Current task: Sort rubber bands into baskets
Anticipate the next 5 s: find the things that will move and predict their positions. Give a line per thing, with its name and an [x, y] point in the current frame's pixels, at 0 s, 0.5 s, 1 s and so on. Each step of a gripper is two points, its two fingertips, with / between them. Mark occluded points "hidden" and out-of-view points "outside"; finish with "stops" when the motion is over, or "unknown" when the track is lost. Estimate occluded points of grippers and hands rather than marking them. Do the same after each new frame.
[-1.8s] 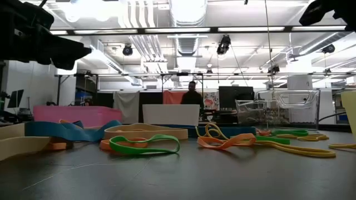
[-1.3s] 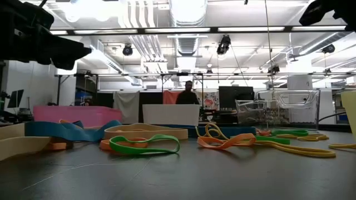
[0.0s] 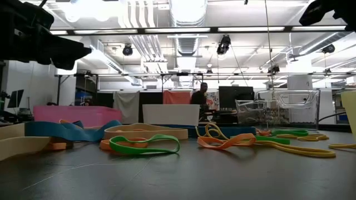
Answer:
left gripper: [91, 49]/[89, 52] [91, 49]/[89, 52] [91, 49]/[89, 52] [91, 49]/[89, 52] [91, 31]/[83, 18] [91, 17]/[84, 5] [103, 23]/[100, 13] [121, 39]/[120, 32] [128, 44]/[127, 40] [126, 40]/[124, 34] [124, 41]/[122, 35]
right gripper: [299, 22]/[303, 26] [299, 22]/[303, 26] [299, 22]/[303, 26] [299, 22]/[303, 26] [291, 34]/[295, 38] [268, 37]/[271, 40] [253, 42]/[255, 45] [241, 65]/[243, 68] [212, 83]/[214, 86] [184, 101]/[187, 103] [188, 111]/[192, 113]

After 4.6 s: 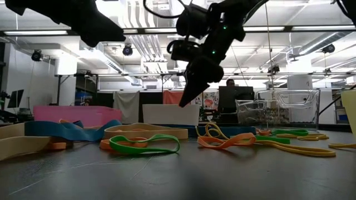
thin tan rubber band: hidden hidden hidden hidden hidden [224, 66] [239, 72] [259, 88] [258, 117] [258, 122] [258, 122]
left gripper: [125, 39]/[123, 32] [124, 42]/[122, 36] [126, 39]/[123, 32] [126, 38]/[124, 31] [126, 38]/[124, 31] [126, 38]/[125, 31] [128, 33]/[126, 27] [130, 28]/[128, 21] [132, 29]/[130, 23] [142, 43]/[141, 36] [152, 77]/[154, 71]
right gripper: [179, 105]/[182, 107] [190, 112]/[195, 115] [189, 119]/[192, 121] [192, 131]/[195, 132] [203, 98]/[206, 99] [213, 65]/[217, 67] [235, 58]/[238, 59] [258, 68]/[261, 68] [250, 71]/[257, 70] [230, 55]/[234, 60] [232, 54]/[235, 58]

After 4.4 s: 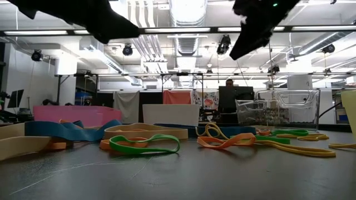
dark blue rubber band: [175, 128] [175, 128] [175, 128] [175, 128] [175, 129] [155, 112] [120, 84] [96, 81] [83, 96] hidden hidden
thin yellow rubber band: [205, 131] [205, 131] [205, 131] [204, 131] [204, 131] [200, 131] [195, 130] stops
left gripper: [140, 36]/[138, 29] [150, 70]/[151, 64] [160, 105]/[164, 100] [165, 127]/[170, 123] [163, 130]/[167, 128] [148, 108]/[151, 106] [125, 69]/[128, 68] [99, 66]/[101, 65] [85, 88]/[87, 88] [86, 102]/[93, 102] [87, 111]/[97, 111]

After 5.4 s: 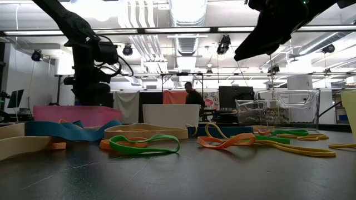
green rubber band: hidden hidden hidden hidden hidden hidden hidden hidden [167, 86] [167, 80] [168, 74]
left gripper: [89, 114]/[101, 114] [119, 82]/[124, 79] [120, 73]/[122, 70] [126, 76]/[129, 72] [132, 79]/[135, 73] [145, 105]/[150, 101] [158, 131]/[163, 129] [162, 127]/[165, 126] [166, 94]/[169, 92] [169, 76]/[171, 73] [171, 69]/[174, 65]
right gripper: [235, 52]/[235, 61] [227, 56]/[231, 64] [216, 53]/[219, 62] [205, 74]/[208, 80] [194, 95]/[197, 99] [202, 81]/[205, 87] [213, 64]/[216, 71] [213, 64]/[215, 71] [204, 58]/[205, 64] [192, 63]/[189, 69] [182, 68]/[180, 73]

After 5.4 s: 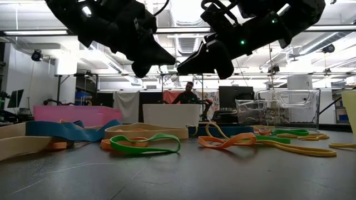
green rubber band: [171, 69] [205, 59] [233, 50] hidden hidden hidden hidden hidden hidden hidden hidden
small dark rubber band: hidden hidden hidden hidden hidden hidden hidden hidden hidden [154, 89] [163, 83]
left gripper: [174, 64]/[176, 60] [173, 66]/[174, 59] [172, 70]/[171, 60] [166, 76]/[166, 68] [166, 74]/[167, 68] [152, 97]/[155, 94] [146, 124]/[150, 123] [146, 127]/[149, 127] [148, 117]/[150, 117] [158, 82]/[160, 81] [165, 77]/[167, 76]
right gripper: [177, 68]/[179, 72] [202, 60]/[204, 65] [245, 50]/[248, 54] [341, 38]/[344, 40] [355, 53]/[355, 54] [308, 49]/[310, 52] [280, 42]/[282, 46] [271, 37]/[274, 42] [266, 35]/[269, 41] [256, 41]/[258, 45] [234, 56]/[236, 60]

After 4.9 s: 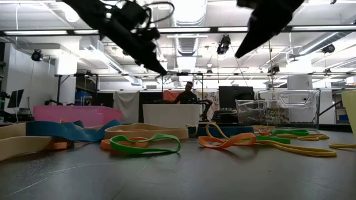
small dark rubber band: [162, 81] [165, 92] [168, 103] hidden hidden hidden hidden hidden hidden hidden hidden
wide blue rubber band: [221, 132] [221, 132] [221, 132] [221, 132] [221, 132] [221, 132] [221, 132] [220, 131] [230, 119] [244, 110] [245, 116]
thin yellow rubber band: [192, 130] [192, 130] [192, 130] [192, 130] [192, 130] [192, 130] [192, 130] [192, 129] [203, 119] [217, 110] [218, 116]
left gripper: [165, 74]/[167, 73] [165, 87]/[168, 86] [166, 99]/[170, 98] [163, 82]/[166, 79] [145, 70]/[149, 68] [141, 64]/[145, 61] [141, 58]/[145, 54] [144, 51]/[149, 48] [151, 43]/[155, 39] [158, 34]/[161, 30] [160, 31]/[163, 27]
right gripper: [235, 55]/[238, 58] [229, 62]/[232, 65] [223, 68]/[226, 72] [226, 65]/[229, 68] [231, 59]/[234, 63] [225, 82]/[230, 86] [217, 111]/[223, 117] [215, 129]/[218, 131] [224, 105]/[228, 107] [239, 87]/[243, 88] [238, 103]/[243, 104]

